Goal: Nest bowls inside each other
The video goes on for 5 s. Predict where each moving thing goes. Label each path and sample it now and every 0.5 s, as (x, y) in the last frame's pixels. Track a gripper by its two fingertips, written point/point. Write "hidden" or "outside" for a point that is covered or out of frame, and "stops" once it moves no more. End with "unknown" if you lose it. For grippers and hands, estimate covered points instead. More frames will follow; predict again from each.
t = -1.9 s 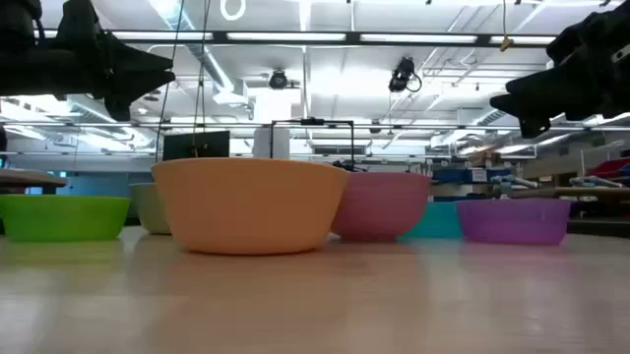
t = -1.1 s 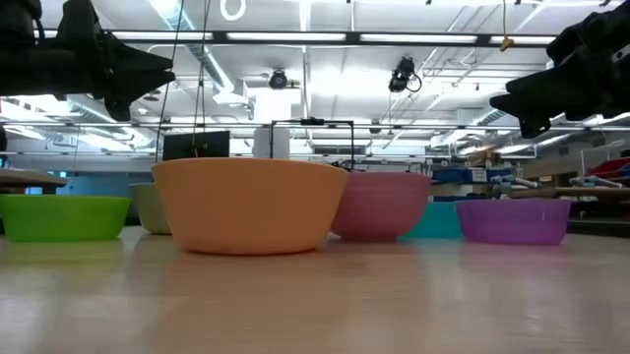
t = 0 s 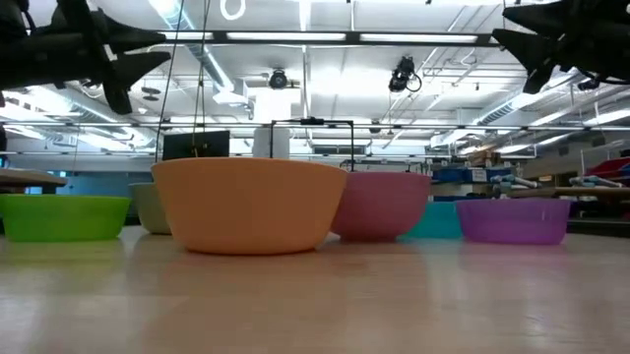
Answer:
large beige bowl: (189, 208) (189, 208) (189, 208) (189, 208) (189, 208) (189, 208) (189, 208) (196, 203) (202, 200) hidden hidden
robot's left gripper: (168, 53)/(164, 37) (166, 46)/(161, 30) (193, 36)/(194, 28) (188, 77)/(188, 76) (151, 63)/(151, 60) (149, 60)/(150, 56) (153, 59)/(154, 55) stops
robot's right gripper: (503, 13)/(494, 31) (493, 37)/(487, 51) (463, 52)/(465, 61) (331, 97)/(339, 104) (249, 130)/(266, 141) (232, 181)/(252, 194) (239, 188)/(253, 195) (248, 196)/(249, 197) (247, 191)/(247, 191) (271, 56)/(271, 56) (318, 36)/(318, 36)

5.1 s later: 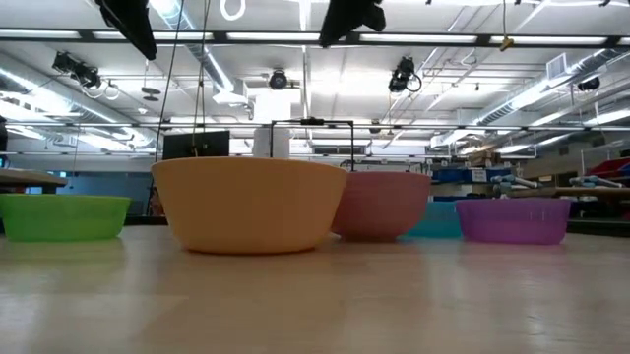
large beige bowl: hidden hidden hidden hidden hidden (285, 165) (277, 159) (267, 152) (259, 146) (260, 189) (260, 191)
robot's left gripper: (154, 59)/(155, 55) (155, 59)/(156, 54) (168, 54)/(170, 48) (168, 59)/(170, 54) (156, 101)/(156, 101) (156, 104)/(157, 103) (165, 101)/(167, 100) stops
robot's right gripper: (323, 49)/(323, 49) (300, 126)/(304, 129) (306, 130)/(309, 134) (311, 199)/(311, 192) (308, 204)/(309, 201) (293, 170)/(293, 170) (279, 100)/(279, 100) (287, 84)/(284, 89) (276, 50)/(274, 63) (287, 117)/(287, 126) (395, 64)/(396, 69)

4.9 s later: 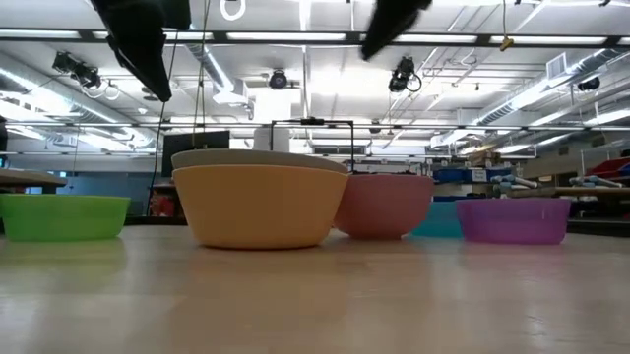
large pink bowl: (376, 206) (376, 206) (376, 206) (375, 204) (369, 146) (325, 81) (309, 112) (256, 183) stops
small orange bowl: hidden hidden hidden hidden (435, 218) (435, 218) (435, 218) (435, 218) (435, 218) (435, 218) (421, 206)
small teal bowl: (447, 219) (447, 219) (447, 219) (450, 219) (480, 219) (487, 219) stops
robot's left gripper: (168, 100)/(170, 98) (151, 95)/(143, 82) (142, 90)/(128, 74) (150, 91)/(139, 78) (155, 93)/(145, 82) (179, 85)/(172, 73) (179, 85)/(173, 74) (179, 85)/(174, 75) (181, 85)/(175, 75) stops
robot's right gripper: (364, 56)/(365, 60) (428, 118)/(424, 124) (407, 160)/(400, 162) (394, 201)/(390, 197) (380, 153)/(380, 153) (324, 28)/(324, 28) (318, 22)/(314, 37) (332, 80)/(336, 82) (398, 161)/(410, 163) (401, 210)/(413, 208) (409, 216)/(410, 215)

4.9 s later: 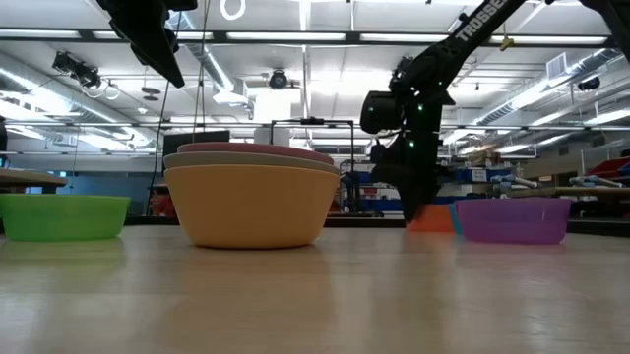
small orange bowl: (435, 218) (364, 158) (289, 113) hidden hidden hidden hidden hidden hidden hidden hidden
small green bowl: (62, 217) (62, 217) (62, 217) (62, 217) (62, 217) (62, 217) (102, 177) (177, 123) (241, 86) hidden hidden
robot's left gripper: (183, 86)/(178, 77) (182, 88)/(179, 81) (162, 97)/(158, 92) (92, 110)/(77, 97) (28, 184)/(6, 178) (37, 212)/(7, 213) (53, 217)/(52, 217) (200, 28)/(199, 28) (240, 101)/(239, 100) (249, 97)/(244, 88) (256, 50)/(252, 36)
robot's right gripper: (408, 222)/(414, 220) (353, 139)/(353, 139) (286, 81)/(286, 83) (305, 56)/(308, 71) (340, 27)/(343, 40) (338, 33)/(342, 46) (366, 65)/(371, 69) (460, 110)/(465, 106) (474, 112)/(479, 107) (475, 112)/(479, 107) (469, 129)/(477, 122)

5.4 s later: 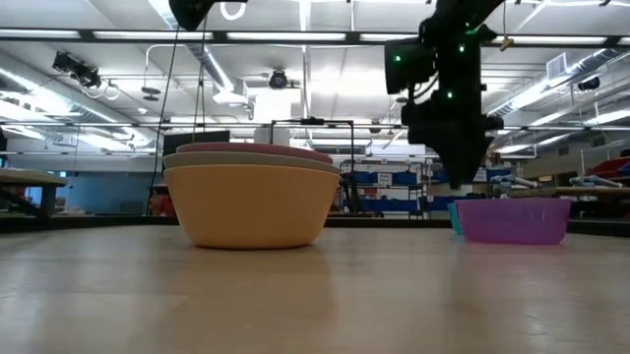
small teal bowl: (487, 219) (486, 219) (458, 207) (398, 180) (352, 155) (306, 131) (268, 127) (258, 143) hidden hidden hidden
robot's left gripper: outside outside (249, 1)/outside (251, 6)/outside outside outside outside outside outside outside outside
robot's right gripper: (454, 187)/(465, 182) (445, 215)/(457, 212) (443, 222)/(444, 221) (354, 142)/(354, 142) (297, 28)/(297, 28) (273, 78)/(273, 78) (268, 91)/(269, 98) (272, 85)/(277, 101) (289, 83)/(293, 96) (482, 126)/(483, 129) (504, 183)/(504, 183)

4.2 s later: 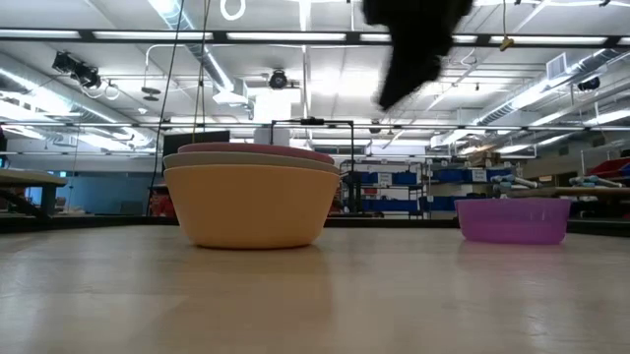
small purple bowl: (513, 221) (513, 220) (513, 219) (513, 217) (416, 153) (319, 89) (283, 109) (264, 148) hidden hidden hidden
robot's right gripper: (369, 101)/(371, 107) (509, 150)/(508, 152) (506, 208)/(506, 206) (511, 239)/(510, 238) (363, 99)/(363, 99) (290, 36)/(290, 36) (269, 89)/(269, 89) (265, 73)/(268, 92) (247, 34)/(250, 51) outside outside

